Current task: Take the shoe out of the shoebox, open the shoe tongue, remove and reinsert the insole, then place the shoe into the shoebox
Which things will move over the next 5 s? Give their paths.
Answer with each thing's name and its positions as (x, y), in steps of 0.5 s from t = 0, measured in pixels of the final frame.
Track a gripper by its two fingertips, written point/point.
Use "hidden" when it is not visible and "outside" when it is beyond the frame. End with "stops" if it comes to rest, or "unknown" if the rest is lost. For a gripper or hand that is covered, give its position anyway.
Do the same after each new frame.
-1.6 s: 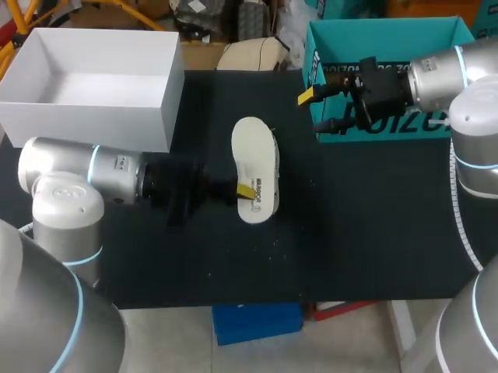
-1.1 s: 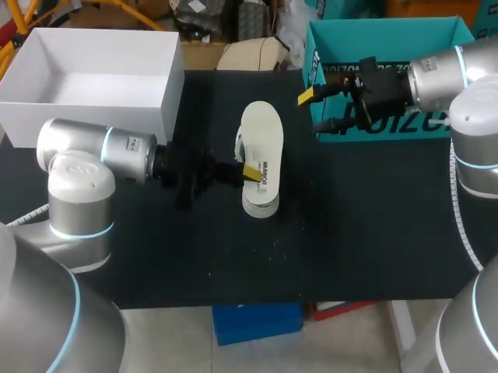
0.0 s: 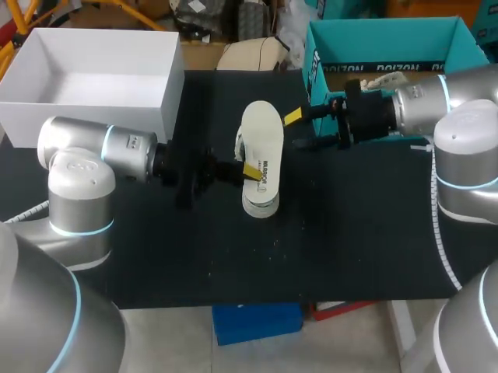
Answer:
robot's left gripper: (260, 178)/(260, 179) (260, 178)/(260, 179) (260, 178)/(260, 179) (259, 178)/(259, 180) (249, 158)/(233, 180) (273, 147)/(242, 174) (288, 151)/(247, 169) (292, 154)/(247, 161) (293, 158)/(247, 161) (302, 158)/(254, 158) (301, 139)/(253, 137)
robot's right gripper: (284, 123)/(291, 144) (266, 137)/(269, 148) (261, 141)/(264, 151) (260, 147)/(260, 148) stops

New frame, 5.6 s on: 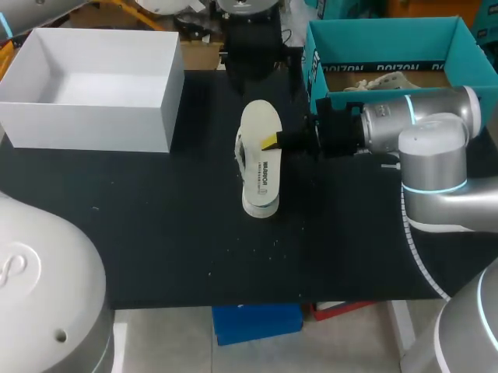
robot's left gripper: (293, 96)/(249, 96) (292, 68)/(250, 72) (289, 58)/(249, 61) (293, 73)/(251, 77) (293, 116)/(248, 120) (294, 139)/(248, 149) (261, 150)/(221, 165) (239, 150)/(212, 173) (225, 150)/(217, 176) (212, 159)/(215, 184) (213, 164)/(216, 189)

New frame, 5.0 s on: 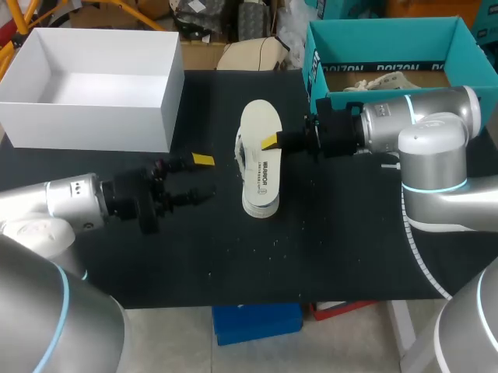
white insole: (261, 152) (261, 152) (261, 152) (261, 152) (261, 154) (250, 164) (237, 178) (234, 186) (234, 198) (238, 213) (239, 215)
robot's left gripper: (213, 164)/(216, 189) (229, 159)/(230, 178) (252, 158)/(253, 170) (265, 156)/(265, 166) (269, 159)/(269, 161) (262, 169)/(262, 171) (245, 186)/(244, 188) (240, 191)/(239, 193) (239, 206)/(238, 208) (244, 219)/(243, 221) (249, 224)/(247, 225)
robot's right gripper: (260, 147)/(260, 148) (260, 147)/(260, 148) (260, 147)/(260, 148) (260, 147)/(260, 148) (261, 148)/(261, 149) (265, 137)/(276, 153) (283, 137)/(306, 149) (289, 139)/(316, 150) (301, 155)/(331, 161) (321, 181)/(352, 183) (330, 179)/(359, 181)

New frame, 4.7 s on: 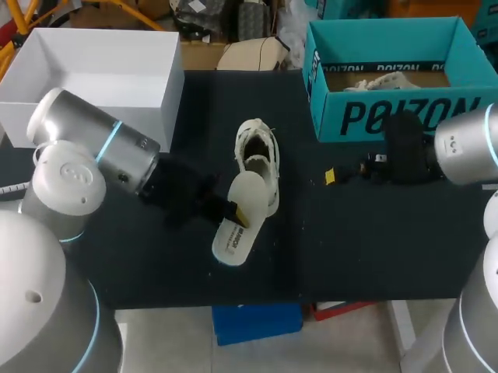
white insole: (241, 218) (237, 213) (233, 209) (223, 212) (210, 219) (208, 223) (207, 227) (205, 230) (205, 230) (205, 231) (202, 235)
robot's left gripper: (247, 224)/(245, 226) (250, 218)/(248, 219) (244, 207)/(243, 208) (225, 220)/(224, 221) (217, 225)/(216, 227) (220, 233)/(219, 235) (213, 236)/(211, 238) (213, 236)/(211, 238) (213, 236)/(211, 238) (213, 236)/(211, 238) (209, 242)/(207, 243)
robot's right gripper: (327, 179)/(357, 181) (330, 179)/(359, 181) (329, 179)/(358, 182) (309, 176)/(338, 179) (301, 174)/(331, 175) (289, 181)/(318, 178) (269, 178)/(297, 172) (267, 180)/(294, 162) (261, 184)/(283, 154) (250, 189)/(266, 153) (245, 189)/(260, 153)

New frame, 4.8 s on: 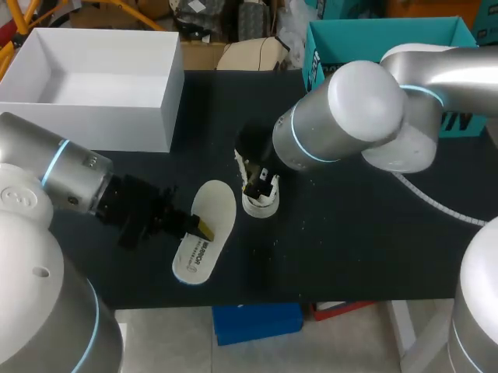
white insole: (205, 232) (198, 241) (192, 249) stops
robot's left gripper: (212, 238)/(210, 239) (202, 250)/(201, 252) (199, 254)/(198, 256) stops
robot's right gripper: (246, 189)/(261, 153) (245, 189)/(260, 153) (251, 191)/(264, 154) (246, 194)/(259, 156) (241, 195)/(253, 167) (247, 186)/(257, 164) (248, 180)/(254, 164) (250, 175)/(255, 160) (257, 165)/(262, 150) stops

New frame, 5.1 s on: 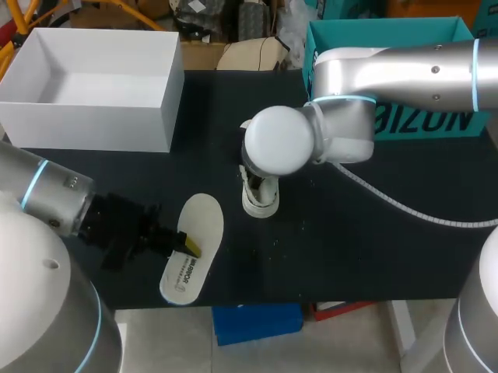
white canvas shoe: (258, 168) (258, 168) (257, 167) (255, 166) (252, 164) (250, 162) stops
robot's right gripper: (256, 167)/(262, 153) (261, 158)/(263, 154) (255, 151)/(255, 150) (251, 137)/(251, 137) (241, 128)/(241, 128) (234, 131)/(234, 131) (231, 131)/(231, 131) (231, 136)/(233, 124) (232, 136)/(234, 116) (236, 124)/(236, 123) (238, 125)/(238, 125)

